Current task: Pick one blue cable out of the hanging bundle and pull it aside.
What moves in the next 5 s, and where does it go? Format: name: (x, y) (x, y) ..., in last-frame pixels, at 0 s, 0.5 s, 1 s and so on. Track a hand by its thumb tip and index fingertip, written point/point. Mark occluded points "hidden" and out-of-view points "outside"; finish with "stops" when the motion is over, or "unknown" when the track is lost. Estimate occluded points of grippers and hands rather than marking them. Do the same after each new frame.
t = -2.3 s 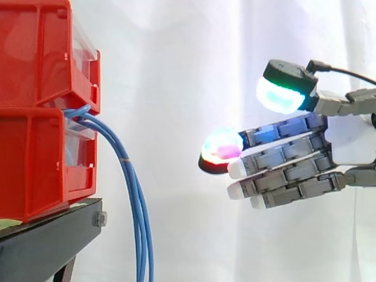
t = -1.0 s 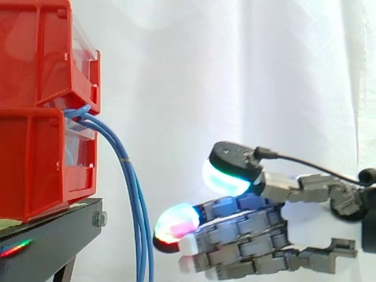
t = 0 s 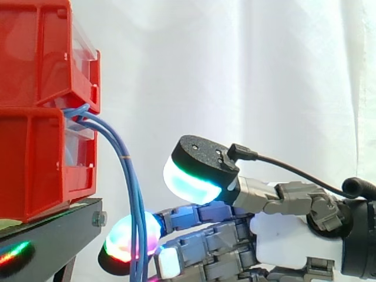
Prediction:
blue cable: (137, 184) (134, 185) (124, 184) (118, 184) (124, 184) (135, 184) (142, 183) (157, 180) (179, 169) (196, 159) (195, 162)
blue cable: (133, 184) (130, 185) (121, 184) (116, 184) (120, 184) (130, 184) (137, 183) (152, 180) (174, 171) (190, 162) (190, 164)
blue cable: (130, 188) (128, 189) (118, 189) (112, 189) (117, 189) (127, 189) (135, 187) (151, 185) (173, 175) (188, 165) (188, 166)
robot hand with glowing fingertips: (175, 184)/(125, 238) (165, 177)/(119, 226) (152, 184)/(104, 233) (145, 187)/(95, 237) (151, 190)/(96, 236) (153, 189)/(99, 229) (149, 174)/(100, 219) (159, 157)/(120, 201) (170, 129)/(139, 171) (174, 113)/(148, 147) (174, 131)/(145, 153)

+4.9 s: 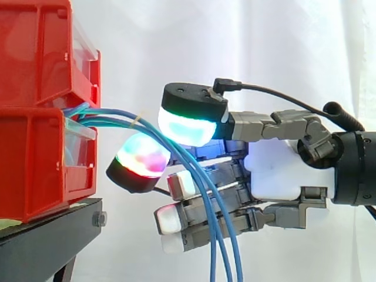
blue cable: (194, 162) (197, 162) (200, 161) (202, 161) (208, 158) (214, 155) (210, 157) (205, 158) (200, 159) (195, 159) (202, 157)
blue cable: (189, 164) (192, 163) (195, 162) (197, 161) (203, 159) (209, 158) (205, 159) (201, 160) (196, 161) (191, 162) (198, 159)
blue cable: (187, 166) (190, 166) (193, 165) (195, 164) (202, 163) (208, 161) (205, 162) (200, 163) (195, 164) (189, 164) (196, 162)
robot hand with glowing fingertips: (173, 130)/(144, 153) (177, 132)/(148, 154) (182, 133)/(153, 155) (186, 134)/(157, 156) (186, 128)/(162, 155) (186, 122)/(168, 155) (190, 129)/(168, 154) (192, 135)/(167, 154) (190, 140)/(163, 154) (187, 146)/(159, 154) (190, 140)/(164, 153)

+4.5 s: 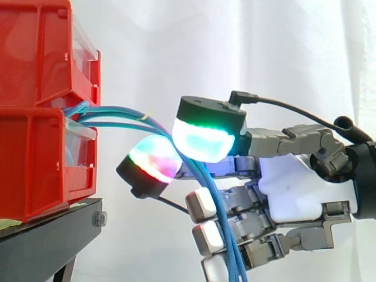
blue cable: (195, 159) (202, 157) (208, 156) (210, 151) (213, 148) (217, 145) (220, 140) (222, 139) (227, 137) (230, 135) (230, 133)
blue cable: (191, 162) (198, 159) (205, 155) (206, 152) (209, 148) (212, 146) (216, 139) (217, 137) (222, 136) (226, 135) (225, 136)
blue cable: (189, 164) (196, 162) (203, 160) (204, 156) (207, 151) (211, 149) (213, 143) (215, 142) (221, 141) (226, 139) (222, 136)
robot hand with glowing fingertips: (187, 146)/(159, 154) (190, 140)/(164, 153) (193, 134)/(169, 153) (196, 128)/(170, 144) (208, 137)/(174, 137) (208, 112)/(175, 137) (202, 98)/(174, 131) (201, 105)/(176, 128) (206, 112)/(180, 130) (209, 113)/(185, 132) (210, 118)/(187, 127)

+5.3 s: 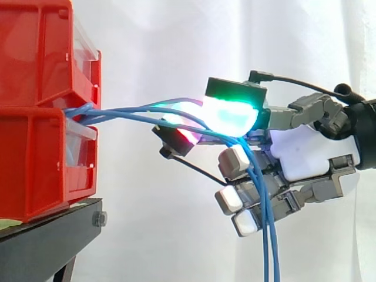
blue cable: (229, 129) (226, 134) (234, 135) (241, 135) (238, 128) (235, 122) (233, 123) (228, 130) (223, 137) (220, 142) (220, 146)
blue cable: (223, 137) (222, 137) (232, 133) (242, 129) (234, 125) (228, 122) (218, 126) (172, 149) (126, 172) (99, 186) (100, 185)
blue cable: (219, 133) (220, 138) (228, 138) (235, 137) (231, 132) (228, 127) (220, 132) (186, 153) (151, 175) (131, 188) (135, 187)
robot hand with glowing fingertips: (217, 122)/(186, 117) (210, 102)/(187, 136) (210, 110)/(190, 133) (210, 117)/(193, 130) (209, 105)/(193, 125) (208, 97)/(193, 121) (208, 102)/(193, 123) (213, 112)/(197, 132) (217, 122)/(201, 140) (221, 131)/(204, 147) (223, 137)/(207, 153)

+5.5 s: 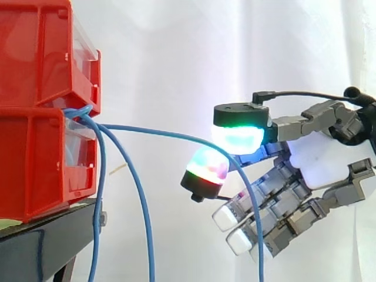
blue cable: (219, 149) (229, 150) (238, 150) (240, 151) (247, 155) (257, 158) (258, 165) (255, 173) (257, 166) (261, 160) (255, 165)
robot hand with glowing fingertips: (226, 143)/(210, 159) (222, 136)/(209, 154) (219, 129)/(207, 150) (219, 129)/(209, 151) (221, 129)/(208, 157) (227, 130)/(207, 159) (231, 143)/(207, 160) (229, 151)/(206, 165) (222, 146)/(207, 165) (221, 141)/(209, 164) (228, 145)/(209, 163)

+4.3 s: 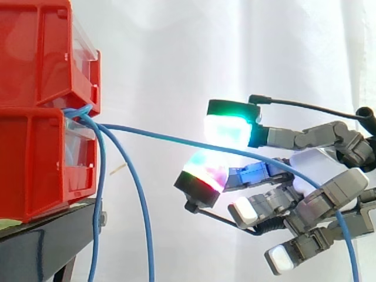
blue cable: (263, 158) (257, 163) (253, 168) (249, 169) (233, 162) (229, 155) (228, 147) (227, 140) (230, 147) (231, 154) (224, 175)
robot hand with glowing fingertips: (218, 139)/(210, 164) (225, 143)/(209, 163) (231, 148)/(209, 163) (230, 150)/(209, 163) (230, 150)/(210, 162) (228, 144)/(210, 157) (226, 136)/(209, 150) (224, 128)/(209, 143) (228, 136)/(213, 151) (231, 145)/(215, 160) (242, 177)/(222, 190)

